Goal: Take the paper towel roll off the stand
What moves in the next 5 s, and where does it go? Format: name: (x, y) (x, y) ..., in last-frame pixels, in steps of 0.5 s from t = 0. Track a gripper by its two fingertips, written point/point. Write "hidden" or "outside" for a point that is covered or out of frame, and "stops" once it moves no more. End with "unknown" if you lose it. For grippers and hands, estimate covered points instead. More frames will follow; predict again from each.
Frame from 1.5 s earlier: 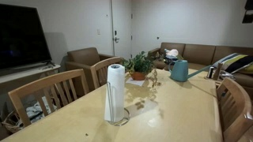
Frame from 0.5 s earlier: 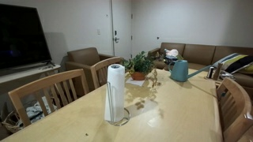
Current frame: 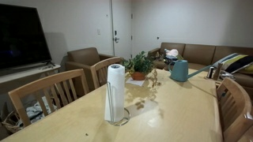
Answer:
gripper: outside outside outside outside outside (147, 13)/(154, 18) (133, 34)/(142, 40) (125, 40)/(133, 46) (124, 44)/(133, 49) (124, 52)/(133, 58) (119, 59)/(128, 65)

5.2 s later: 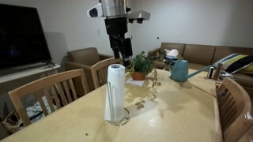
white paper towel roll: (116, 94) (116, 94) (116, 94) (116, 94) (116, 94) (116, 93) (116, 92) (118, 90) stops
metal wire paper towel stand: (117, 101) (117, 101) (117, 101) (117, 101) (117, 101) (117, 100) (117, 99) (119, 98) (121, 97) (120, 95) (120, 95)
gripper: (117, 59)/(126, 66) (116, 58)/(126, 65) (114, 59)/(124, 66) (112, 61)/(123, 67) (109, 63)/(120, 70) (110, 65)/(119, 71) (113, 67)/(117, 69) (115, 66)/(122, 68) (115, 63)/(124, 63) (108, 61)/(118, 59) (103, 62)/(119, 60)

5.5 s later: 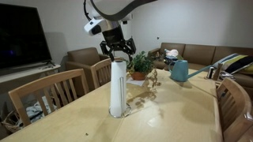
gripper: (113, 61)/(130, 60) (113, 62)/(130, 62) (114, 62)/(130, 62) (114, 63)/(127, 63) (113, 63)/(127, 62) (112, 63)/(129, 62) (111, 62)/(128, 60) (104, 52)/(122, 52) (95, 53)/(112, 55) (98, 56)/(115, 58) (103, 55)/(121, 56)

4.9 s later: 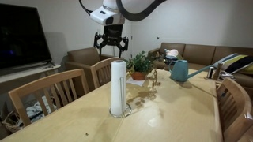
white paper towel roll: (119, 88) (119, 88) (120, 88) (121, 88) (121, 87) (121, 86) (122, 83) (121, 82) (122, 82) (124, 83) (129, 84)
metal wire paper towel stand: (120, 95) (120, 95) (121, 95) (121, 94) (122, 94) (123, 93) (124, 90) (123, 90) (124, 90) (126, 90) (130, 90)
gripper: (101, 55)/(118, 56) (109, 59)/(127, 60) (113, 65)/(130, 65) (117, 67)/(128, 67) (120, 67)/(123, 67) (120, 66)/(121, 66) (118, 63)/(120, 63) (118, 63)/(119, 63) (118, 63)/(120, 63) (118, 66)/(123, 64) (118, 69)/(131, 64)

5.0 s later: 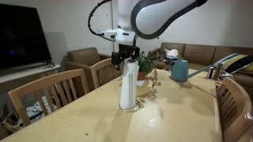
white paper towel roll: (129, 84) (132, 84) (132, 84) (133, 84) (133, 84) (133, 84) (133, 84) stops
gripper: (118, 69)/(131, 64) (121, 67)/(136, 63) (123, 63)/(140, 60) (126, 66)/(143, 65) (128, 67)/(145, 66) (128, 66)/(145, 66) (129, 65)/(145, 66) (130, 65)/(145, 66) (131, 65)/(143, 66) (131, 65)/(143, 66) (133, 65)/(141, 66)

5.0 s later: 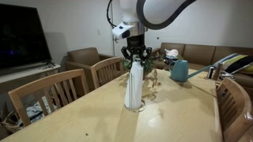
white paper towel roll: (135, 84) (135, 82) (135, 80) (135, 78) (134, 77) (131, 77) (133, 78) (135, 80) stops
gripper: (133, 65)/(141, 66) (134, 65)/(139, 65) (133, 61)/(139, 61) (133, 59)/(139, 59) (128, 58)/(134, 55) (126, 60)/(131, 57) (128, 66)/(133, 62) (132, 65)/(136, 62) (134, 66)/(144, 59) (131, 63)/(144, 57) (132, 60)/(148, 55)

